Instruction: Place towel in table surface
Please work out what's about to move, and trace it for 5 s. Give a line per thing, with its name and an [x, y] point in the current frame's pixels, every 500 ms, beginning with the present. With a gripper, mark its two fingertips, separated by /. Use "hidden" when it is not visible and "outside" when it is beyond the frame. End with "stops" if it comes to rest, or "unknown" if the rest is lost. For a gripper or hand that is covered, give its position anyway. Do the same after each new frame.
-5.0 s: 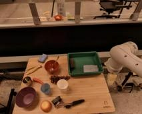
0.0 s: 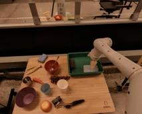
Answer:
light blue-gray towel: [91, 69] [91, 69] [91, 69] [91, 69] [91, 69] [91, 69] [92, 68] [93, 67] [94, 66] [96, 65] [97, 64]
robot gripper: [92, 70]/[91, 64] [92, 70]/[91, 64] [92, 70]/[91, 64] [93, 71]/[91, 65] [93, 71]/[91, 66] [93, 72]/[91, 67] [93, 71]/[92, 66] [93, 70]/[92, 66] [94, 68]/[93, 65] [94, 67]/[93, 64] [95, 65]/[94, 63]

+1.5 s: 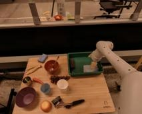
light blue-gray towel: [91, 69] [91, 69] [91, 69] [92, 68] [93, 67] [94, 66] [96, 65] [97, 64] [96, 66] [96, 68] [95, 70]
robot gripper: [93, 71]/[91, 65] [93, 71]/[91, 66] [93, 72]/[91, 67] [93, 71]/[92, 66] [93, 70]/[92, 66] [94, 68]/[93, 65] [94, 67]/[93, 64] [95, 65]/[94, 63] [94, 67]/[93, 65] [94, 69]/[93, 67] [93, 71]/[92, 69]

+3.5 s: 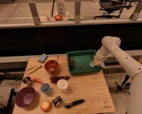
light blue-gray towel: [97, 64] [96, 66] [96, 68] [95, 70] [95, 72] [94, 74] [93, 75] [93, 77] [92, 79] [92, 81] [91, 83]
robot gripper: [95, 65]/[94, 63] [94, 67]/[93, 65] [94, 69]/[93, 67] [93, 71]/[92, 69] [93, 73]/[92, 71] [92, 75]/[91, 73] [92, 77]/[90, 75] [91, 79]/[90, 77] [91, 81]/[89, 79] [90, 83]/[89, 81] [90, 85]/[88, 83]

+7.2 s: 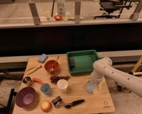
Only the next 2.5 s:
robot gripper: [100, 90]/[88, 81] [102, 91]/[90, 82] [103, 91]/[91, 82] stops

